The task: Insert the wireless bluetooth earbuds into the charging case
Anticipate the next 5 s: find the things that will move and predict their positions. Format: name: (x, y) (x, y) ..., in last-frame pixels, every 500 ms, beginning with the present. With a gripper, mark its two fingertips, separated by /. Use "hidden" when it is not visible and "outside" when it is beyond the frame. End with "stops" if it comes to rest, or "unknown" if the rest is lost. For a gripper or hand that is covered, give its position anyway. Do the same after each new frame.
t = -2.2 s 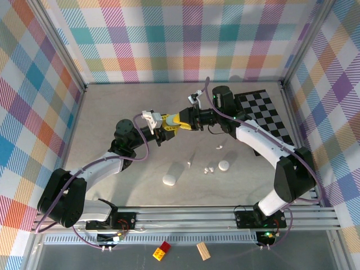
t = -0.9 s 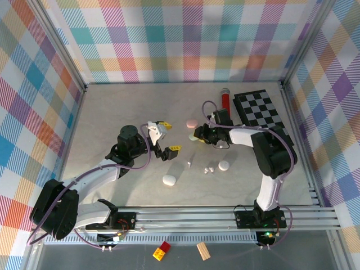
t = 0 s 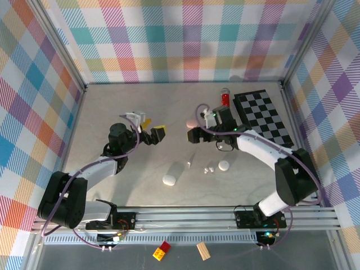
white oval charging case: (169, 180) (169, 180) (169, 180) (168, 179) (172, 170) (191, 143) (194, 138) (193, 146) stops
robot's left gripper: (151, 120)/(164, 126) (141, 118)/(156, 120) (141, 120)/(156, 122) (141, 120)/(156, 122) (142, 119)/(157, 122) (162, 121)/(173, 135) (183, 137)/(187, 154) (190, 143)/(191, 158) (192, 146)/(193, 157) stops
robot's right gripper: (188, 137)/(202, 134) (167, 183)/(175, 167) (169, 188)/(174, 176) (170, 184)/(172, 178) (174, 176)/(177, 170) (195, 147)/(199, 143) (194, 144)/(197, 138) (195, 152)/(196, 146) (195, 154)/(196, 148) (195, 154)/(196, 148) (195, 155)/(197, 144)

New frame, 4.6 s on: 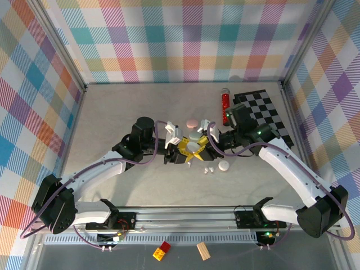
white oval charging case: (193, 147) (195, 147) (195, 146) (195, 145) (195, 143) (187, 136) (181, 130) stops
robot's left gripper: (193, 148)/(193, 156) (194, 148)/(194, 155) (193, 147)/(193, 154) (193, 148)/(193, 154) (193, 147)/(193, 153) (186, 141)/(187, 147) (179, 132)/(180, 137) stops
robot's right gripper: (195, 154)/(196, 148) (196, 155)/(198, 142) (196, 150)/(200, 137) (199, 143)/(205, 130) (201, 140)/(209, 124) (215, 129)/(229, 119) (212, 148)/(223, 152) (200, 166)/(210, 169) (198, 164)/(208, 167) (197, 160)/(207, 162) (200, 165)/(210, 167)

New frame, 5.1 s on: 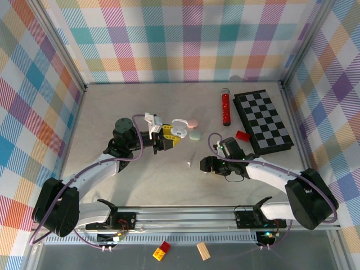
robot's right gripper: (201, 167)/(211, 169) (198, 165)/(207, 168) (198, 168)/(206, 170) (200, 169)/(204, 170) (202, 168)/(205, 169) (199, 167)/(206, 168) (198, 166)/(204, 167) (201, 171)/(207, 172) (199, 166)/(205, 167) (199, 169)/(203, 170) (198, 170)/(202, 170)

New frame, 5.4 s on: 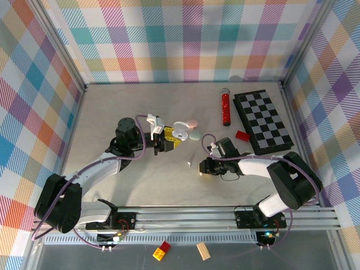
white earbud: (201, 172) (205, 165) hidden hidden hidden (187, 134) (185, 135) stops
robot's right gripper: (199, 170)/(201, 171) (204, 161)/(206, 161) (213, 147)/(216, 148) (210, 144)/(212, 144) (196, 135)/(197, 134) (187, 133)/(188, 131) (185, 132)/(187, 131) (184, 132)/(186, 130) (188, 134)/(193, 130) (186, 137)/(190, 135) (187, 137)/(190, 135)

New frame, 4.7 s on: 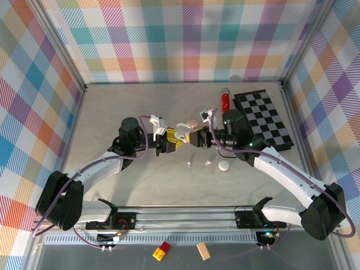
white oval charging case: (182, 133) (183, 132) (183, 132) (183, 132) (183, 132) (183, 132) (183, 132) (182, 131) (182, 130) (182, 130) (176, 125)
white earbud: (186, 136) (186, 136) (186, 136) (185, 137) hidden hidden (186, 137) (186, 136) (185, 134) (185, 134) (179, 129)
robot's right gripper: (186, 137)/(189, 135) (187, 137)/(190, 135) (189, 136)/(191, 135) (184, 134)/(187, 132) (183, 135)/(187, 133) (184, 135)/(189, 132) (193, 142)/(199, 137) (208, 147)/(217, 148) (204, 160)/(212, 165) (201, 157)/(209, 162) (199, 153)/(207, 157)

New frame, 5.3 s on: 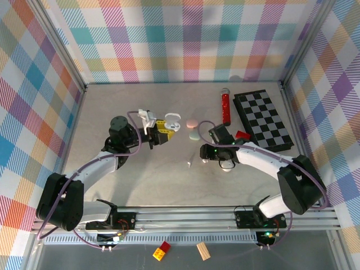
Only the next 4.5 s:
white oval charging case: (172, 122) (161, 113) (160, 112) (160, 112) (160, 112) (159, 111) (170, 115) (182, 118) (187, 118) (188, 117)
white earbud: (176, 125) (165, 115) (165, 115) (165, 115) (165, 115) (164, 113) (174, 118) hidden hidden hidden
white earbud: (205, 160) hidden hidden hidden hidden hidden (199, 131) (187, 120) (183, 119) (183, 120)
robot's left gripper: (171, 126)/(173, 131) (161, 117)/(163, 121) (160, 117)/(163, 121) (160, 117)/(163, 121) (160, 117)/(163, 121) (158, 115)/(161, 119) (170, 120)/(173, 124) (181, 122)/(184, 127) (185, 122)/(189, 127) (186, 120)/(190, 126)
robot's right gripper: (203, 154)/(212, 154) (199, 162)/(207, 159) (202, 162)/(207, 158) (203, 162)/(207, 159) (204, 161)/(206, 159) (204, 151)/(207, 149) (200, 129)/(202, 129) (188, 117)/(190, 117) (184, 117)/(186, 117) (184, 118)/(185, 118)

